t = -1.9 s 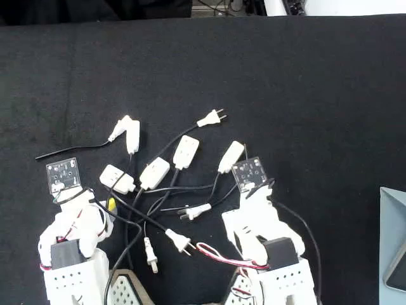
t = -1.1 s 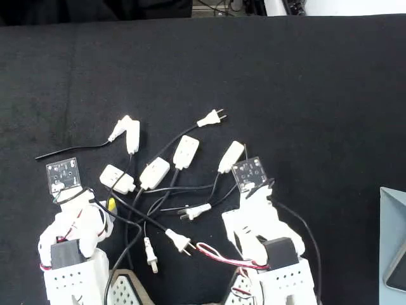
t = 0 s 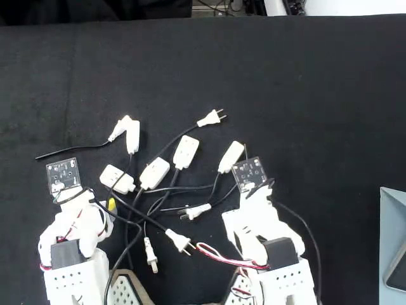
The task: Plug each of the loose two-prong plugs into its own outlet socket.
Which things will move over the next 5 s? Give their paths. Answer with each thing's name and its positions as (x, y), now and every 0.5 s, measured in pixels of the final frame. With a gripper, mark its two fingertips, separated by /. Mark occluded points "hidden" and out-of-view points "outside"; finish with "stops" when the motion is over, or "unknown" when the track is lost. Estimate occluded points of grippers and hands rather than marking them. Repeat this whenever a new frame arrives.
white two-prong plug with black cord: (196, 212) (196, 212) (196, 212) (196, 212) (196, 212) (194, 213) (228, 208) (261, 190) hidden hidden hidden
right gripper: (239, 213)/(246, 211) (251, 206)/(260, 205) (256, 186)/(275, 186) (240, 177)/(264, 176) (230, 182)/(251, 182) (236, 182)/(245, 182) (251, 168)/(257, 167) (265, 147)/(270, 144) (260, 148)/(270, 141) (262, 162)/(274, 149) (266, 172)/(279, 159)

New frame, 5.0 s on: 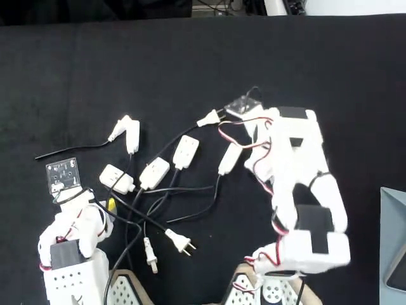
white two-prong plug with black cord: hidden (277, 175) (278, 174) (277, 176) (275, 181) (275, 179) (259, 172) (245, 154) (208, 157) (187, 166) (189, 183)
left gripper: (103, 203)/(112, 200) (103, 203)/(112, 200) (103, 203)/(112, 200) (103, 203)/(112, 200) (103, 203)/(112, 200) (103, 203)/(112, 200) (100, 200)/(111, 196) (92, 180)/(112, 175) (109, 149)/(137, 147) (129, 134)/(161, 138) (152, 144)/(184, 158)
right gripper: (266, 172)/(279, 159) (271, 179)/(285, 167) (273, 177)/(286, 168) (274, 178)/(284, 171) (271, 183)/(280, 176) (270, 180)/(280, 175) (255, 173)/(265, 170) (240, 155)/(250, 152) (203, 161)/(214, 156) (183, 170)/(193, 163) (185, 186)/(193, 178)

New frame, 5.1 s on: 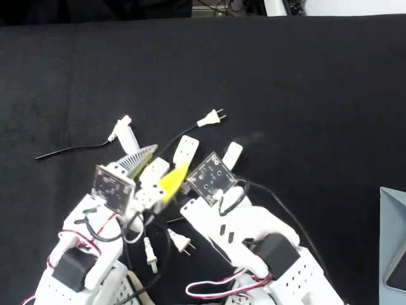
white two-prong plug with black cord: (190, 187) (195, 173) (214, 152) hidden hidden hidden hidden hidden hidden hidden (239, 144)
white outlet socket with black cord: (186, 152) (186, 152) (186, 152) (186, 152) (186, 152) (185, 152) (181, 151) (182, 151) hidden (174, 149) (174, 149)
white outlet socket with black cord: (154, 173) (154, 173) (154, 173) (154, 173) (154, 173) (154, 173) (153, 173) (149, 175) (145, 180) (141, 181) (140, 179)
left gripper: (157, 146)/(188, 162) (140, 144)/(172, 154) (116, 149)/(148, 154) (146, 154)/(176, 162) (166, 156)/(196, 167) (175, 155)/(202, 167) (171, 154)/(188, 161) (165, 160)/(182, 171) (154, 172)/(175, 193) (143, 161)/(165, 182) (131, 159)/(153, 180)
right gripper: (186, 189)/(193, 181) (185, 174)/(197, 166) (206, 156)/(216, 150) (239, 155)/(249, 151) (252, 155)/(263, 153) (252, 156)/(263, 154) (252, 156)/(263, 154) (251, 156)/(261, 154) (247, 156)/(257, 153) (246, 157)/(256, 154) (238, 152)/(248, 148)

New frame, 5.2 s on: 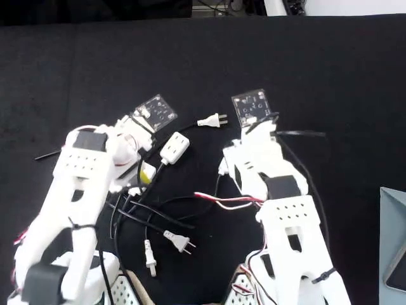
white two-prong plug with black cord: (239, 144) (241, 145) (243, 147) (245, 147) hidden hidden hidden (190, 152) (173, 151) hidden hidden
white outlet socket with black cord: (174, 149) hidden hidden hidden hidden hidden (163, 170) stops
white outlet socket with black cord: (141, 179) hidden hidden hidden hidden hidden (131, 179) stops
left gripper: (125, 161)/(148, 182) (144, 154)/(166, 174) (163, 148)/(184, 165) (169, 146)/(191, 161) (158, 150)/(181, 165) (146, 155)/(171, 169) (116, 165)/(141, 173) (57, 182)/(82, 180) (59, 179)/(79, 173) stops
right gripper: (233, 148)/(244, 144) (236, 150)/(246, 146) (239, 151)/(249, 148) (241, 153)/(251, 149) (242, 154)/(252, 151) (243, 156)/(254, 153) (227, 157)/(237, 153) (184, 158)/(193, 151) (168, 156)/(177, 148) (168, 160)/(177, 152) (167, 163)/(177, 156)

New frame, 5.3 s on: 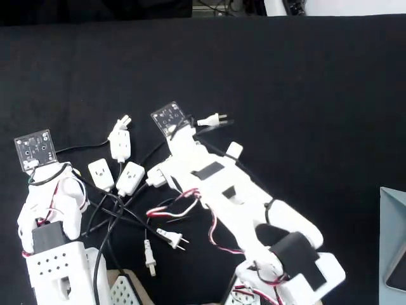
white two-prong plug with black cord: hidden hidden (173, 163) (173, 163) (173, 163) hidden hidden hidden hidden hidden (159, 58)
white outlet socket with black cord: (162, 173) (163, 173) (164, 173) (164, 172) (164, 172) (162, 172) (165, 143) (154, 90) (141, 48) (150, 57) (153, 69)
white outlet socket with black cord: (131, 179) (131, 179) (131, 179) (131, 179) hidden hidden (134, 167) (136, 164) stops
left gripper: (59, 179)/(79, 173) (59, 171)/(85, 163) (84, 166)/(113, 165) (123, 175)/(152, 187) (146, 170)/(169, 187) (155, 166)/(169, 180) (158, 140)/(173, 152) (146, 93)/(162, 102) (133, 54)/(150, 62) (144, 60)/(158, 67) (141, 59)/(158, 66)
right gripper: (167, 166)/(176, 159) (167, 163)/(182, 154) (190, 161)/(208, 153) (226, 160)/(246, 156) stops

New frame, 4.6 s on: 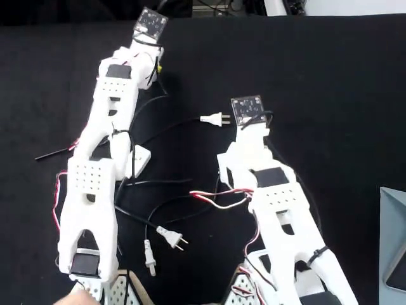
white outlet socket with black cord: (152, 60) (153, 71) stops
left gripper: (147, 62)/(160, 69) (140, 58)/(157, 65) (124, 65)/(146, 72) (116, 69)/(140, 75) (115, 90)/(140, 95) (116, 125)/(141, 129) (113, 157)/(138, 161) (114, 165)/(139, 170) stops
right gripper: (228, 163)/(248, 159) (228, 163)/(248, 159) (228, 163)/(248, 159) (228, 163)/(248, 159) (227, 161)/(247, 157) (225, 161)/(244, 157) (229, 164)/(248, 161) (241, 163)/(259, 161) (242, 161)/(259, 158) (244, 161)/(260, 158) (209, 159)/(227, 152)

